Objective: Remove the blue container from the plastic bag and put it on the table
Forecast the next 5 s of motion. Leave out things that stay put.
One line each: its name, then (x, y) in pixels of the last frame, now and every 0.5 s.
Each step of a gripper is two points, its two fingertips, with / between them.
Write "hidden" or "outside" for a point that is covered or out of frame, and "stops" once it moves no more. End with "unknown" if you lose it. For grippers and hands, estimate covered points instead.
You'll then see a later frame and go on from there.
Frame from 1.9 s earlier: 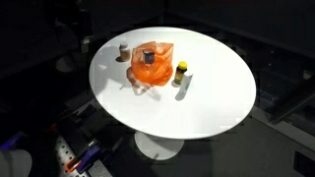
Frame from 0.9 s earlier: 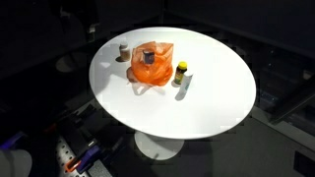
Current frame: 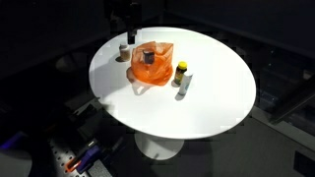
gripper: (131, 45)/(116, 37) (139, 48)/(125, 40) (137, 53)/(124, 44) (143, 65)/(132, 55) (148, 70)/(137, 60) (153, 68)/(141, 60) (157, 66)/(143, 59) (157, 65)/(144, 58) (157, 64)/(145, 58) (159, 63)/(146, 56) (157, 58)/(145, 52)

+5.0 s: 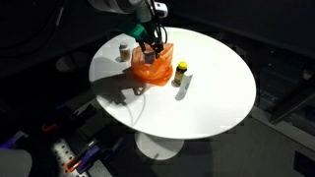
blue container: (149, 59) (149, 59) (149, 59) (149, 60) (148, 60) (147, 60) (146, 60) (140, 62) (142, 57) (143, 47) (142, 44)
orange plastic bag: (152, 64) (152, 64) (152, 64) (153, 64) (152, 64) (152, 65) (150, 66) (146, 67) stops
gripper: (157, 58)/(145, 52) (156, 57)/(144, 49) (153, 57)/(143, 49) (155, 57)/(144, 49) (152, 58)/(142, 50) (151, 58)/(144, 52) (147, 59)/(143, 56) (140, 63)/(135, 59) (145, 56)/(140, 53) (145, 42)/(139, 40) (144, 42)/(138, 40)

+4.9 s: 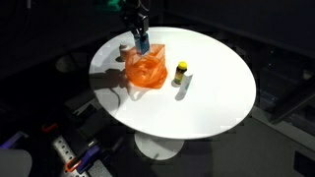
blue container: (142, 44) (141, 39) (138, 35) (135, 31) (132, 33) (131, 38) (129, 44) (125, 46) (120, 45) (120, 45) (123, 48)
pill bottle with white cap: (125, 52) (125, 52) (125, 52) (125, 52) (124, 52) (123, 52) (122, 52) (118, 51) (113, 50) stops
gripper: (144, 41)/(138, 40) (144, 38)/(137, 38) (141, 30)/(134, 30) (138, 26)/(131, 27) (136, 28)/(129, 29) (136, 34)/(129, 34) (134, 41)/(127, 41) (129, 44)/(122, 43) (124, 42)/(117, 42) (123, 42)/(116, 41) (127, 46)/(120, 45)

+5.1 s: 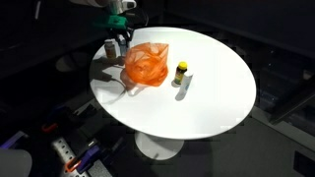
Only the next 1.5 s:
gripper: (128, 47)/(121, 46) (130, 48)/(120, 47) (133, 48)/(118, 45) (140, 44)/(125, 41)

